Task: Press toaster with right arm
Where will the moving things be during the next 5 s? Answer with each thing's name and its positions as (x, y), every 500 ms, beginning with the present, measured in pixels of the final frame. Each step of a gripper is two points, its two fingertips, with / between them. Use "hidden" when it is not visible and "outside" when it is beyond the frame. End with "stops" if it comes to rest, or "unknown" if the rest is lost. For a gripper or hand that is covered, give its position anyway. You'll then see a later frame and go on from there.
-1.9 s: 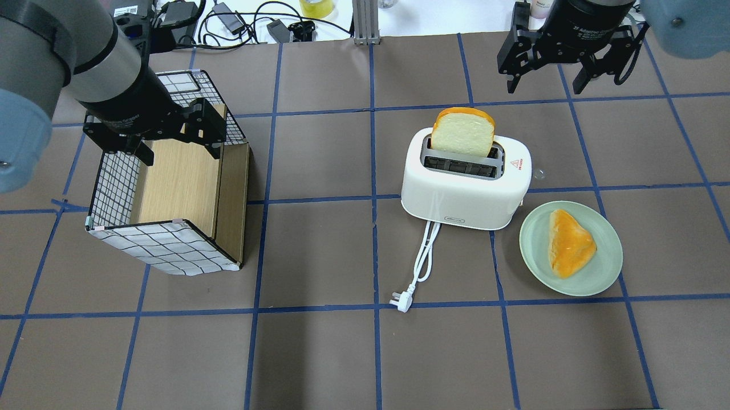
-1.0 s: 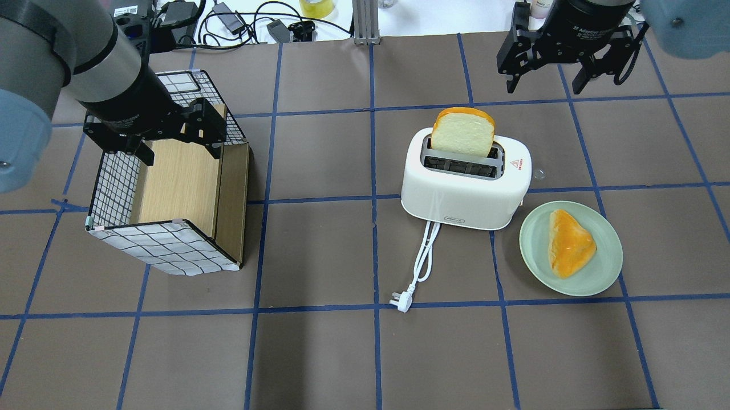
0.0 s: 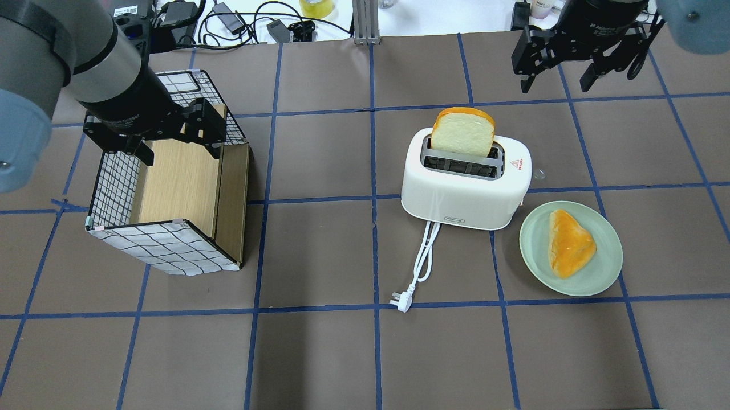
robot's right gripper: (524, 88)/(582, 87) (555, 90)/(583, 88) (573, 104)/(573, 104) (558, 140)/(558, 140) (561, 157)/(561, 157) (550, 160)/(551, 160) (540, 162)/(540, 163) (538, 162)/(538, 162) (538, 166)/(538, 166) (538, 177)/(538, 178) (537, 176)/(538, 176)

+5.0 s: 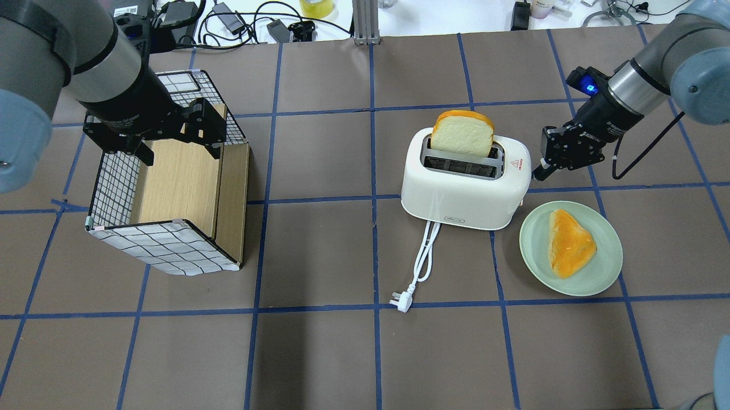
slice of white bread: (461, 138) (461, 138) (461, 144) (460, 150) (460, 153) (461, 153) (461, 139) stops
robot's right gripper: (537, 177)/(537, 177) (538, 174)/(539, 174) (536, 178)/(536, 178) (534, 182)/(534, 182) (532, 184)/(532, 184) (532, 186)/(532, 186) (546, 160)/(546, 160) (589, 116)/(592, 117) (601, 70)/(651, 79) (539, 64)/(599, 76) (499, 73)/(558, 81)

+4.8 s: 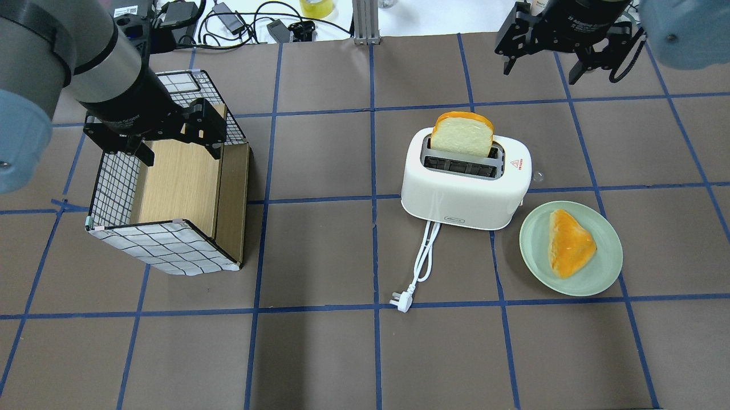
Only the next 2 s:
robot's right gripper: (510, 70)/(570, 79) (497, 72)/(556, 75) (507, 85)/(567, 85) (515, 108)/(576, 108) (520, 111)/(581, 110)

